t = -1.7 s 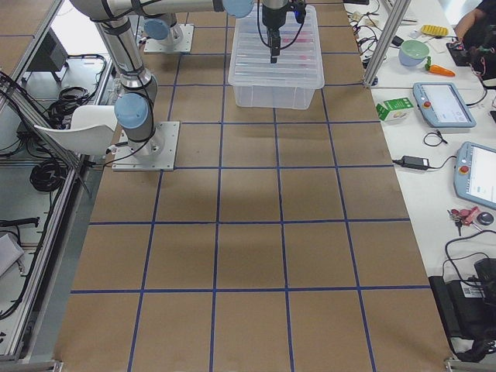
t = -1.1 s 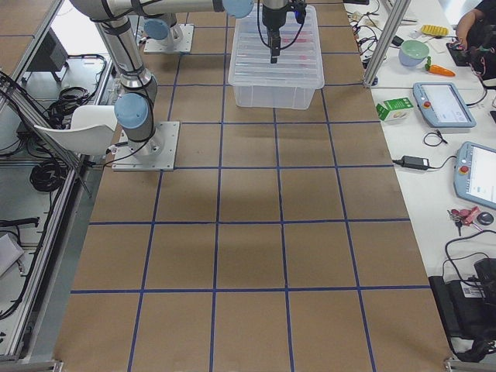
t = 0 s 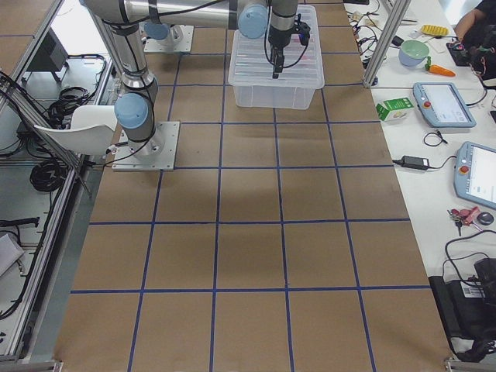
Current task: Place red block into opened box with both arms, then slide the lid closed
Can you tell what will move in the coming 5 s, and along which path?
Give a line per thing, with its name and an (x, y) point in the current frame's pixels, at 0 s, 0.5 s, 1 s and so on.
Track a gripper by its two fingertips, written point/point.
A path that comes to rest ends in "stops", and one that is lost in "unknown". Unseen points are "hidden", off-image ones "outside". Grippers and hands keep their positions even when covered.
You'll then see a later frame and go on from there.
clear plastic box lid: (277, 45) (277, 45) (277, 45) (277, 45) (277, 45) (277, 47) (276, 52) (276, 60) (276, 65) (276, 68) (276, 71)
robot's right gripper: (275, 65)/(277, 81) (280, 77)/(282, 93) (281, 78)/(282, 95) (281, 81)/(282, 98) (281, 85)/(282, 101) (283, 88)/(285, 105) (284, 93)/(286, 110) (286, 101)/(289, 119) (287, 108)/(290, 126) (287, 114)/(290, 132) (286, 119)/(289, 137)

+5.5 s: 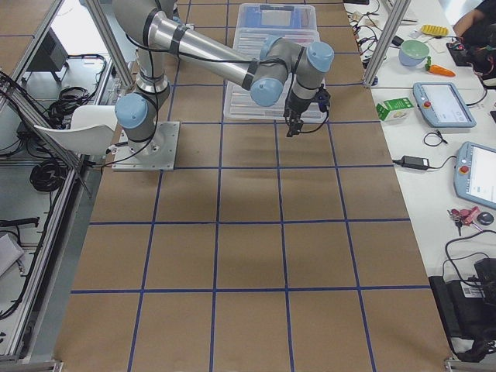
robot's left gripper: outside outside outside outside/(270, 0) (274, 2)/(271, 8) (273, 9)/(270, 14) (273, 12)/(270, 17) (275, 7)/(274, 10) outside outside (278, 12)/(278, 15)
robot's right gripper: (286, 118)/(289, 136) (288, 110)/(291, 128) (289, 86)/(292, 104) (287, 78)/(289, 96) (286, 73)/(288, 91) (285, 73)/(287, 91) (285, 74)/(287, 91) (284, 75)/(286, 92) (283, 79)/(286, 95) stops

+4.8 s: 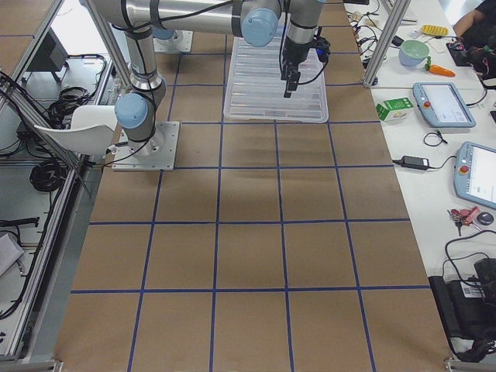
robot's left gripper: (278, 6)/(278, 9) (274, 21)/(274, 24) (268, 29)/(268, 32) (264, 34)/(264, 37) (265, 33)/(265, 38) (270, 18)/(270, 25) outside outside outside outside outside
robot's right gripper: (284, 81)/(286, 97) (283, 82)/(286, 98) (283, 82)/(286, 98) (283, 82)/(286, 98) (283, 82)/(286, 98) (283, 83)/(286, 100) (289, 97)/(291, 114) (291, 115)/(293, 133) (283, 121)/(286, 139) (278, 123)/(280, 141) (278, 121)/(280, 139)

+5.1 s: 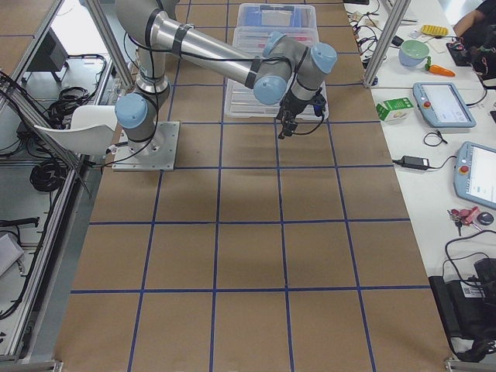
clear plastic box lid: (277, 71) (277, 64) (277, 58) (277, 53) (276, 48) (276, 46) stops
robot's right gripper: (278, 120)/(280, 138) (279, 111)/(281, 128) (279, 103)/(281, 119) (279, 97)/(281, 112) (278, 91)/(280, 106) (277, 89)/(279, 103) (277, 87)/(279, 102) (283, 84)/(285, 99) (291, 65)/(293, 79) (286, 53)/(288, 68) (279, 52)/(280, 68)

